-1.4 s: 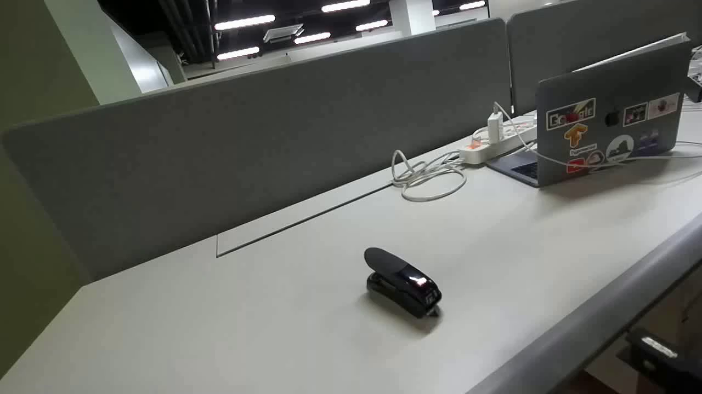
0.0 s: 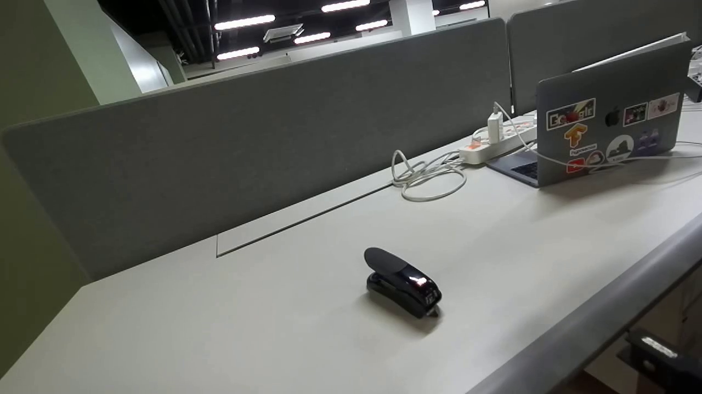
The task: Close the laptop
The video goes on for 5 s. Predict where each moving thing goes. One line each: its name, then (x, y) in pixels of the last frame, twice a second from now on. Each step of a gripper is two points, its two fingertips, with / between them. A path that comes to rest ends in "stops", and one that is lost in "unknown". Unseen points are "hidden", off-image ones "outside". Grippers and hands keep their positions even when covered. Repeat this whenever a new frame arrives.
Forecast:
gray laptop with stickers: (601, 123) (601, 123) (601, 123) (601, 123) (601, 123) (601, 123) (600, 123) (596, 123) (593, 123) (588, 127) (583, 132)
black two-finger gripper: outside outside (552, 62)/(606, 60) (566, 66)/(621, 62) (585, 71)/(642, 64) (600, 78)/(660, 68) (592, 79)/(647, 69) (589, 79)/(639, 68) (585, 79)/(631, 67) (574, 89)/(617, 77) (562, 101)/(603, 88)

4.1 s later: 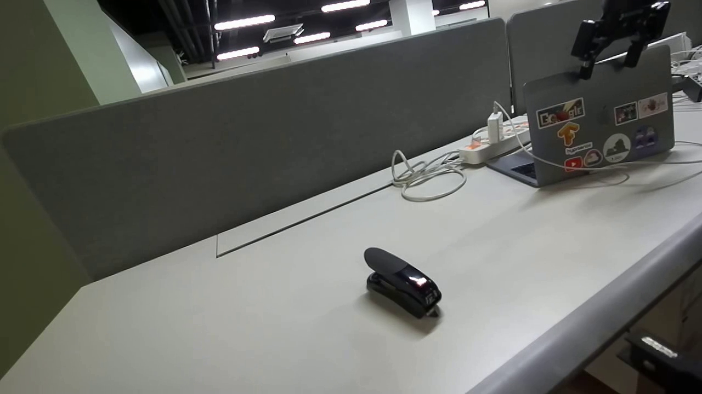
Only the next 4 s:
gray laptop with stickers: (592, 123) (587, 128) (582, 133) (577, 140) (576, 149) (577, 155) stops
black two-finger gripper: (585, 79)/(630, 67) (572, 91)/(615, 78) (560, 102)/(601, 89) (551, 117)/(589, 104) (553, 135)/(591, 120) (558, 141)/(595, 127) (558, 138)/(595, 127) stops

